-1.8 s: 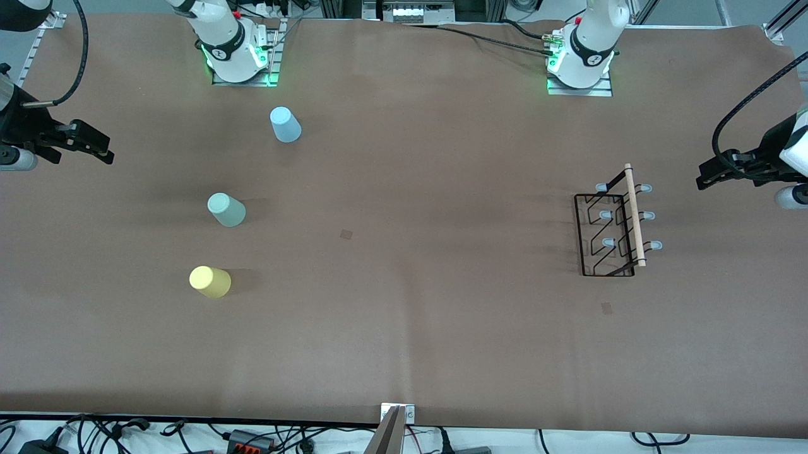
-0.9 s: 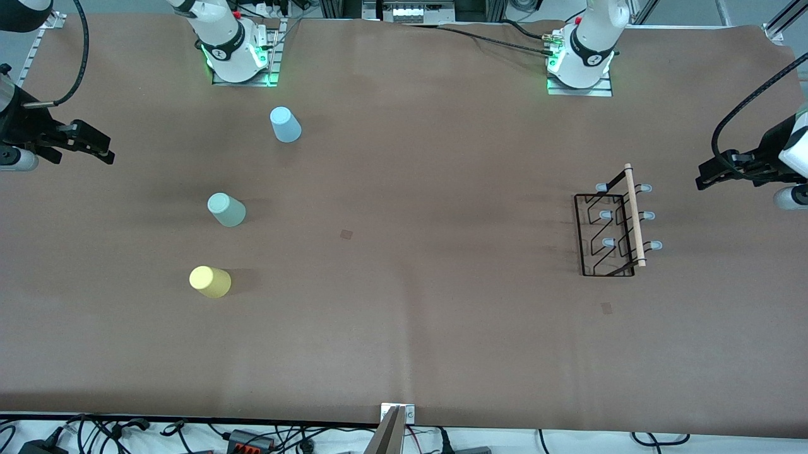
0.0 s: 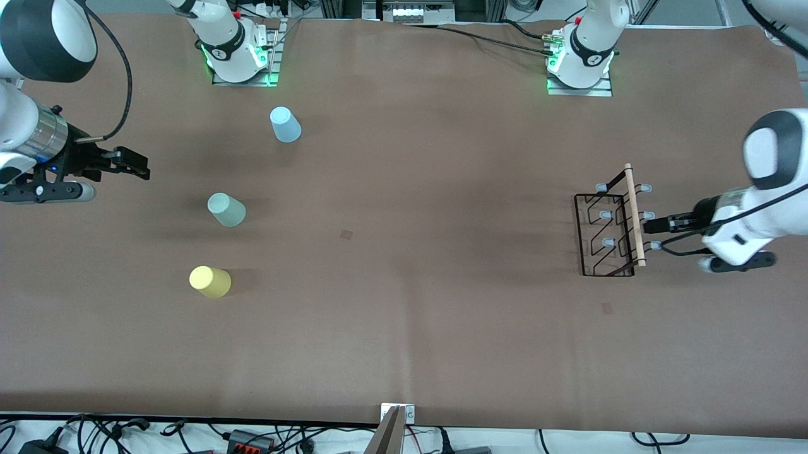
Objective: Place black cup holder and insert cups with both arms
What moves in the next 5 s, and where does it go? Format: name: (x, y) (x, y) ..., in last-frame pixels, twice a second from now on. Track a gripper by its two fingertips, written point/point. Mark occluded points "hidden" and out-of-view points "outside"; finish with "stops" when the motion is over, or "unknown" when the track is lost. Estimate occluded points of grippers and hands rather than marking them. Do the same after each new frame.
black wire cup holder with wooden handle: (615, 227) (615, 227) (615, 227) (620, 226) (622, 226) (622, 226) (612, 227) (551, 219) (502, 212) (456, 209) (426, 211)
robot's left gripper: (646, 228)/(683, 224) (616, 223)/(650, 221) (623, 216)/(638, 214) (636, 212)/(644, 211) (638, 211)/(644, 211) (639, 211)/(645, 211) (626, 210)/(632, 210) (564, 197)/(571, 197) (503, 185)/(510, 185) (455, 177)/(462, 178) (427, 185)/(434, 185)
robot's right gripper: (100, 177)/(145, 176) (104, 180)/(149, 178) (109, 186)/(153, 185) (136, 192)/(178, 190) (175, 206)/(212, 203) (196, 205)/(230, 203) (198, 206)/(231, 206) (200, 205)/(232, 204) (202, 205)/(234, 204) (209, 205)/(232, 205) (204, 209)/(227, 209)

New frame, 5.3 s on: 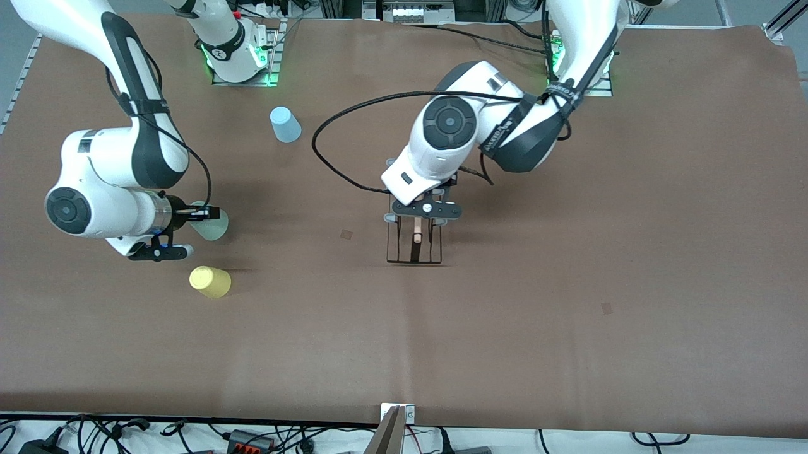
pale green cup: (207, 222) (205, 226) (206, 223) (206, 223) (207, 223) (209, 223) (213, 222) (261, 203) (322, 179) (368, 164) (383, 164)
robot's left gripper: (414, 185)/(421, 185) (413, 187)/(419, 187) (409, 185)/(415, 185) (404, 180)/(410, 180) (401, 178)/(407, 178) (400, 179)/(411, 179) (422, 189)/(461, 186) (503, 201)/(549, 193) (580, 189)/(630, 179) (583, 182)/(633, 176) (623, 188)/(673, 184)
robot's right gripper: (191, 215)/(215, 214) (188, 219)/(213, 218) (189, 217)/(213, 216) (189, 217)/(214, 216) (189, 217)/(214, 216) (190, 217)/(215, 216) (193, 217)/(218, 216) (240, 199)/(266, 197) (319, 165)/(346, 161) (351, 158)/(377, 153) (364, 156)/(389, 152)

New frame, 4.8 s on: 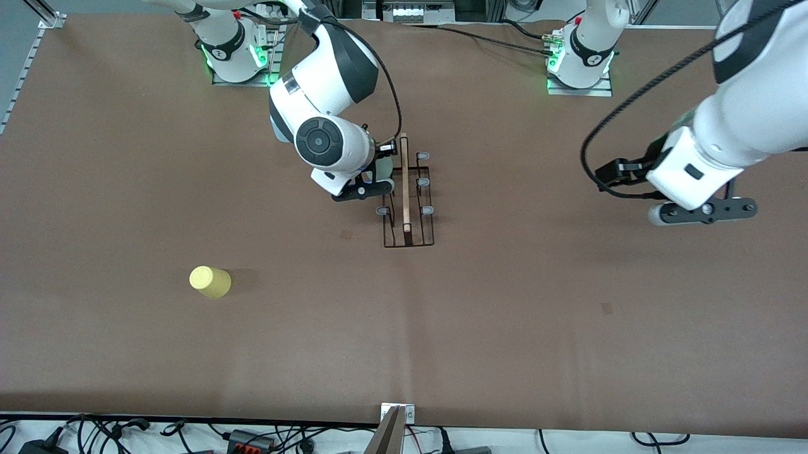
robot's left gripper: (602, 186)/(653, 182) (635, 179)/(684, 175) (650, 175)/(696, 171) stops
robot's right gripper: (360, 157)/(385, 153) (366, 155)/(391, 151) (366, 152)/(391, 149) (362, 146)/(388, 143) (362, 148)/(387, 145) (364, 153)/(389, 151) (367, 160)/(391, 158) (363, 166)/(398, 165) (294, 209)/(331, 216) (202, 276)/(237, 281) (187, 280)/(222, 280)

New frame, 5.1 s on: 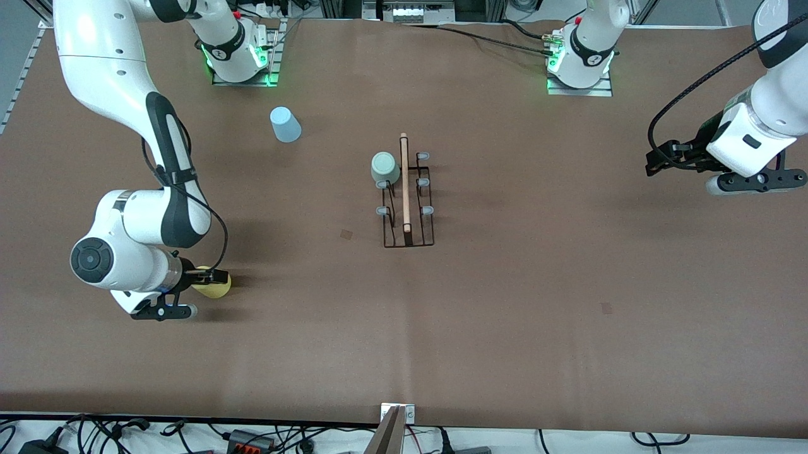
yellow cup: (210, 281) (210, 281) (218, 276) (273, 261) (340, 236) (375, 222) (384, 221) stops
robot's right gripper: (187, 280)/(222, 280) (187, 280)/(219, 278) (195, 276)/(219, 273) (252, 259)/(280, 254) (333, 223)/(360, 222) (354, 214)/(381, 213) (363, 216)/(389, 215) (366, 217)/(392, 216) (363, 217)/(394, 216) (354, 219)/(392, 218) (270, 237)/(313, 238)

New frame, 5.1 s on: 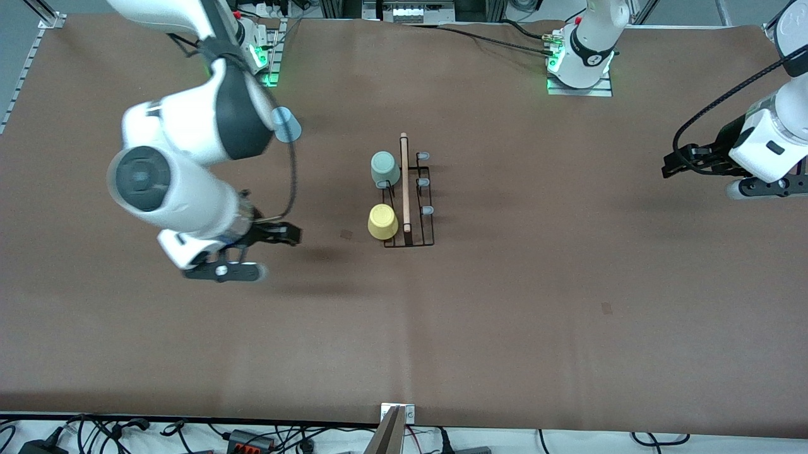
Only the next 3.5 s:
robot's left gripper: (666, 174)/(711, 170) (684, 183)/(725, 184) (695, 188)/(738, 190) (675, 175)/(723, 172) (671, 168)/(720, 165) (672, 175)/(722, 172) (672, 175)/(722, 172) unknown
robot's right gripper: (249, 240)/(292, 241) (138, 244)/(180, 252) (49, 226)/(95, 235) (44, 208)/(93, 211) (56, 173)/(103, 176) (56, 167)/(103, 170) (58, 165)/(105, 167) unknown

